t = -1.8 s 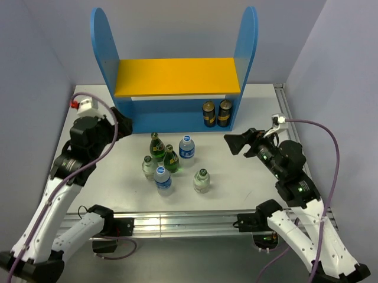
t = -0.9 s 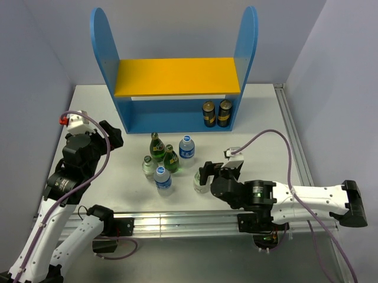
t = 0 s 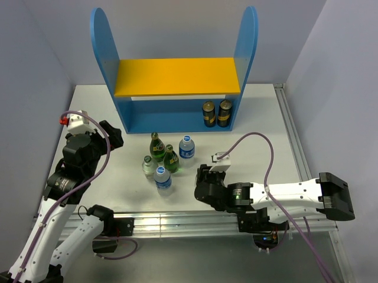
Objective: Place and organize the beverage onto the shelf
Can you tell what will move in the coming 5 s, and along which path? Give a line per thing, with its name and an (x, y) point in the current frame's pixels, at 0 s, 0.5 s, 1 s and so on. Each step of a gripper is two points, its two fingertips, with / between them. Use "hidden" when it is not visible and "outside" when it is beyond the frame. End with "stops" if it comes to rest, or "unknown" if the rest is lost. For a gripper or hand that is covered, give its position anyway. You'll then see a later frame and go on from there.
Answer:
clear glass bottle: hidden (204, 173) (215, 125) hidden hidden hidden hidden (227, 65) stops
robot's right gripper: (199, 168)/(210, 168) (203, 160)/(210, 159) (227, 101)/(235, 102) (217, 55)/(225, 56) (216, 46)/(224, 46) (225, 44)/(238, 46) (224, 42)/(250, 48) (181, 83)/(208, 81) (143, 152)/(163, 141) (136, 171)/(154, 159) (133, 165)/(150, 154)

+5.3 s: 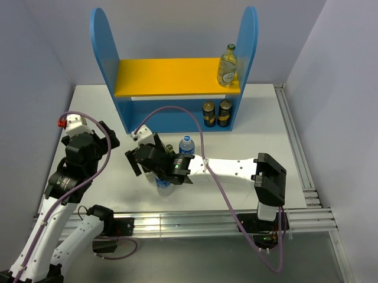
clear glass bottle: (149, 168) (149, 168) (149, 168) (149, 168) (150, 167) (151, 162) (148, 143) (171, 101) (188, 86) (204, 69) (213, 66)
robot's right gripper: (135, 161)/(152, 151) (137, 160)/(154, 150) (142, 154)/(157, 146) (142, 160)/(154, 153) (146, 159)/(152, 156) (149, 157)/(155, 153) (143, 130)/(150, 126) (168, 84)/(177, 82) (187, 69)/(196, 68) (205, 46)/(214, 46) (214, 43)/(223, 44)

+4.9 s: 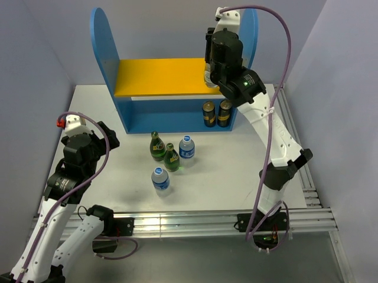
green glass bottle: (157, 147) (157, 147) (157, 147) (157, 147) (157, 147) (157, 147) (157, 147) (158, 147) (158, 147) (154, 145) (149, 118)
robot's left gripper: (92, 141)/(114, 132) (92, 141)/(114, 132) (92, 141)/(114, 132) (92, 141)/(114, 132) (94, 140)/(115, 131) (124, 143)/(143, 138) (137, 146)/(157, 144) (142, 139)/(162, 139) (151, 131)/(161, 130) (147, 132)/(154, 132) (142, 99)/(149, 99)
robot's right gripper: (214, 43)/(223, 44) (211, 49)/(219, 49) (210, 46)/(218, 46) (198, 53)/(221, 55) (204, 86)/(229, 87) (206, 141)/(227, 139) (216, 150)/(236, 149) (216, 154)/(236, 153) stops

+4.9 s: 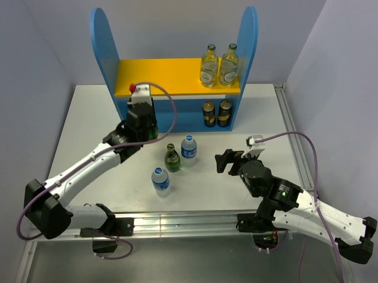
green glass bottle: (149, 124) (145, 79) (133, 64) (128, 63) stops
robot's left gripper: (143, 107)/(150, 106) (134, 60)/(142, 60) (121, 42)/(129, 41) (118, 46)/(125, 45) (107, 48)/(128, 43) (103, 60)/(128, 53) (143, 126)/(164, 126) (157, 143)/(176, 144) (158, 147)/(175, 149) (161, 147)/(176, 148) (164, 145)/(173, 146)

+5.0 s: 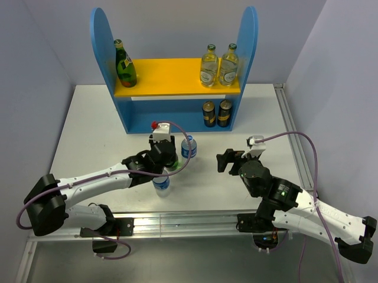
green glass bottle: (171, 157) (168, 154) (166, 130) (158, 81) (150, 68) (144, 59) stops
robot's left gripper: (164, 145)/(173, 146) (163, 144)/(170, 144) (162, 120)/(170, 121) (150, 65)/(158, 65) (144, 53)/(152, 53) (136, 46)/(144, 45) (134, 44)/(148, 43) (129, 47)/(151, 45) (141, 132)/(164, 131) (156, 187)/(178, 190) (146, 192)/(167, 191)

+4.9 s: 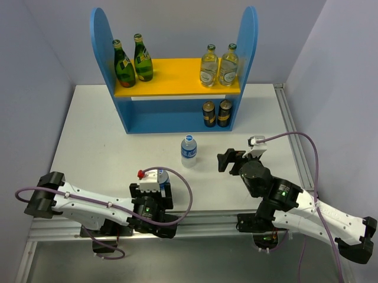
blue-label plastic bottle: (162, 183) hidden hidden hidden hidden hidden hidden hidden hidden hidden (139, 116)
robot's left gripper: (146, 192)/(168, 191) (151, 184)/(170, 182) (152, 173)/(167, 170) (148, 156)/(162, 153) (139, 123)/(153, 119) (135, 122)/(148, 119) (134, 117)/(147, 114) (130, 116)/(148, 111) (129, 123)/(148, 120) (133, 117)/(153, 113) (153, 153)/(172, 159)

